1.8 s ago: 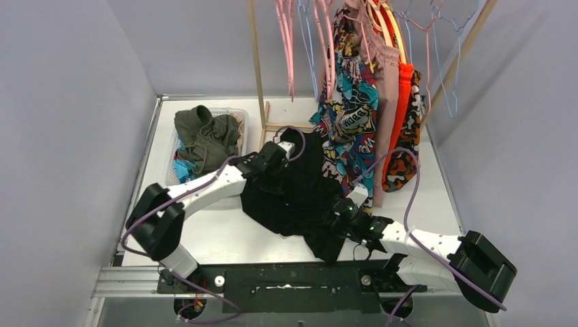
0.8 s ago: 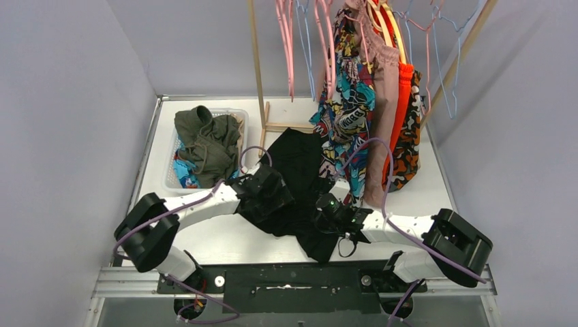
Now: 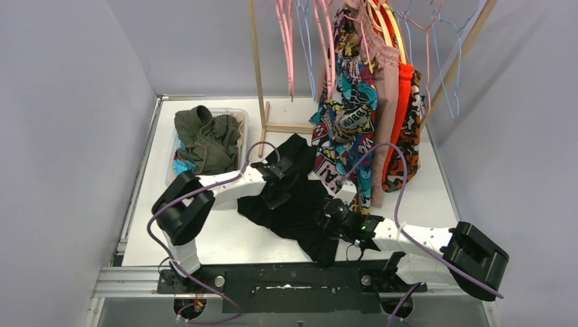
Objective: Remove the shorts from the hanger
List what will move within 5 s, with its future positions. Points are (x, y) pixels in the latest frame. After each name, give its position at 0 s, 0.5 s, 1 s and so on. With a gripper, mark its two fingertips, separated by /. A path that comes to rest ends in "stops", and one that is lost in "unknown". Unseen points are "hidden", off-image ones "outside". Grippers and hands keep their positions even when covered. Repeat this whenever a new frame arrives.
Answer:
black shorts: (294, 201) (297, 203) (287, 209) (290, 218) (293, 213) (296, 210) (263, 175) (228, 140) (199, 112) (197, 130) (210, 155)
robot's left gripper: (279, 206)/(279, 206) (275, 191)/(276, 191) (279, 199)/(281, 199) (281, 231)/(295, 243) (285, 225)/(302, 233) (293, 224)/(294, 225) (270, 179)/(272, 180) (230, 139)/(233, 140) (192, 105)/(196, 106) (180, 111)/(184, 111) (213, 176)/(215, 175)
robot's right gripper: (317, 213)/(321, 214) (313, 205)/(325, 207) (322, 196)/(335, 199) (326, 200)/(340, 203) (326, 201)/(340, 205) (330, 202)/(345, 207) stops

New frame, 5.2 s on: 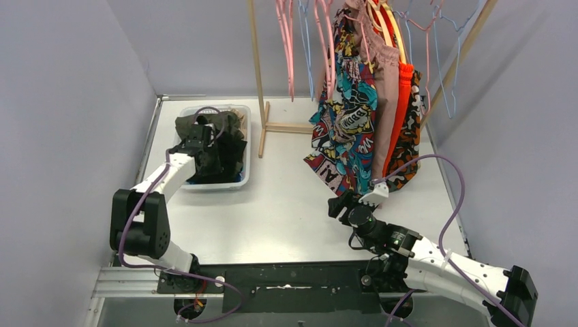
robot's left gripper: (216, 172)/(219, 171) (203, 156)/(216, 154) (189, 126)/(202, 123) (202, 166)/(209, 163) (191, 156)/(208, 151) (221, 154)/(240, 153) (238, 161)/(256, 162) (235, 167)/(254, 171) (225, 173)/(245, 178) (221, 162)/(243, 167) (215, 162)/(238, 163)
robot's right gripper: (332, 200)/(347, 205) (332, 199)/(348, 204) (332, 198)/(348, 202) (325, 190)/(341, 192) (320, 176)/(338, 173) (348, 126)/(379, 125) (364, 90)/(387, 92) (369, 76)/(381, 79) (358, 66)/(366, 67) (357, 64)/(359, 64) (358, 57)/(359, 58)

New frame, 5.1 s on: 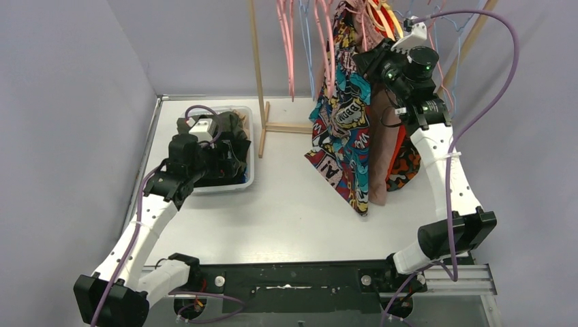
comic-print shorts: (340, 117) (339, 117) (337, 121) (336, 142) (333, 166) (328, 169) (317, 172) (313, 173) stops
pink wire hanger: (356, 26) (354, 27) (352, 34) (349, 76) (338, 135) (321, 160) (306, 169) (300, 173) stops
robot's left gripper: (215, 162)/(238, 163) (210, 161)/(233, 161) (214, 165)/(236, 165) (221, 168)/(242, 168) (229, 171)/(248, 171) (235, 170)/(251, 169) (259, 169)/(273, 175) (276, 153)/(290, 161) (293, 154)/(295, 156) (296, 156)/(297, 157) (295, 151)/(300, 154)
robot's right gripper: (356, 56)/(357, 56) (346, 54)/(347, 54) (351, 58)/(353, 58) (357, 99)/(358, 99) (339, 166)/(341, 166) (325, 190)/(326, 189) (313, 198)/(314, 197) stops

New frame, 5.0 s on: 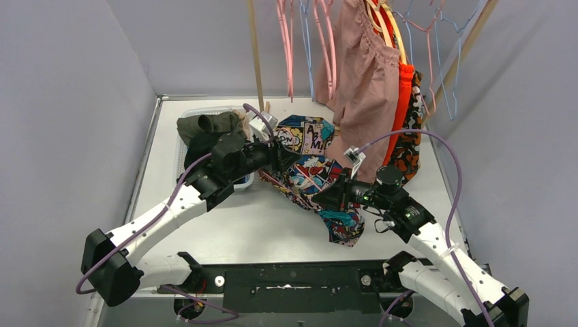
pink wire hanger: (299, 173) (297, 173) (294, 174) (286, 178) (285, 179) (288, 178) (291, 175) (292, 172) (287, 179) (290, 183) (290, 183)
robot's left gripper: (295, 150)/(300, 154) (297, 151)/(297, 151) (289, 150)/(289, 150) (280, 146)/(280, 147) (285, 151)/(285, 151) (285, 151)/(285, 151) (279, 146)/(279, 146) (271, 135)/(271, 135) (274, 144)/(274, 144) (276, 149)/(277, 149) (277, 150)/(278, 150)
robot's right gripper: (313, 198)/(314, 197) (313, 196)/(316, 193) (319, 197)/(325, 193) (312, 193)/(320, 188) (303, 198)/(309, 193) (314, 193)/(315, 192) (327, 194)/(328, 193) (337, 196)/(338, 196) (333, 179)/(335, 179) (341, 175)/(352, 174) (308, 184)/(320, 180)

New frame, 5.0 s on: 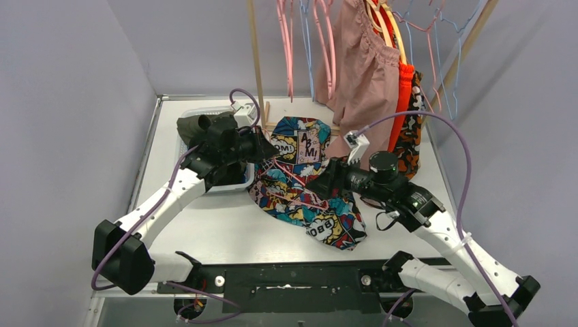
pink wire hanger: (290, 183) (290, 185) (293, 186) (298, 184) (322, 171) (348, 152) (354, 110) (352, 77) (353, 51) (347, 46) (342, 44)
robot's left gripper: (277, 150)/(278, 150) (278, 154)/(278, 154) (281, 153)/(281, 153) (277, 150)/(289, 153) (262, 151)/(278, 154) (255, 147)/(272, 150) (254, 151)/(272, 155) (253, 156)/(271, 160) stops
robot's right gripper: (308, 184)/(319, 180) (297, 192)/(306, 188) (304, 188)/(304, 188) (315, 189)/(315, 189) (336, 181)/(337, 181) (359, 166)/(359, 166) (362, 133)/(363, 133) (364, 95)/(364, 95) (361, 60)/(361, 60) (351, 56)/(351, 56) (341, 74)/(357, 74)

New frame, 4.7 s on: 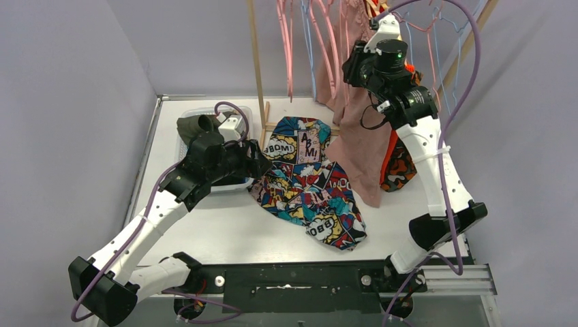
comic-print shorts: (306, 183) (306, 183) (306, 183) (306, 183) (306, 183) (306, 183) (306, 183) (308, 185) (309, 191) (301, 197) (300, 198)
robot's left gripper: (252, 159)/(270, 163) (255, 161)/(272, 165) (266, 172)/(283, 175) (269, 197)/(286, 198) (274, 201)/(291, 201) (289, 200)/(307, 194) (299, 199)/(302, 199) (296, 201)/(296, 201) (292, 219)/(294, 220) (283, 206)/(300, 215) (283, 205)/(301, 213)
robot's right gripper: (345, 65)/(350, 66) (343, 111)/(363, 111) (322, 181)/(339, 172) (330, 197)/(354, 201) (331, 209)/(338, 210) (321, 221)/(322, 221) (311, 225)/(312, 225) (316, 213)/(318, 214) (307, 197)/(312, 198) (320, 203)/(329, 205) (333, 202)/(343, 207)

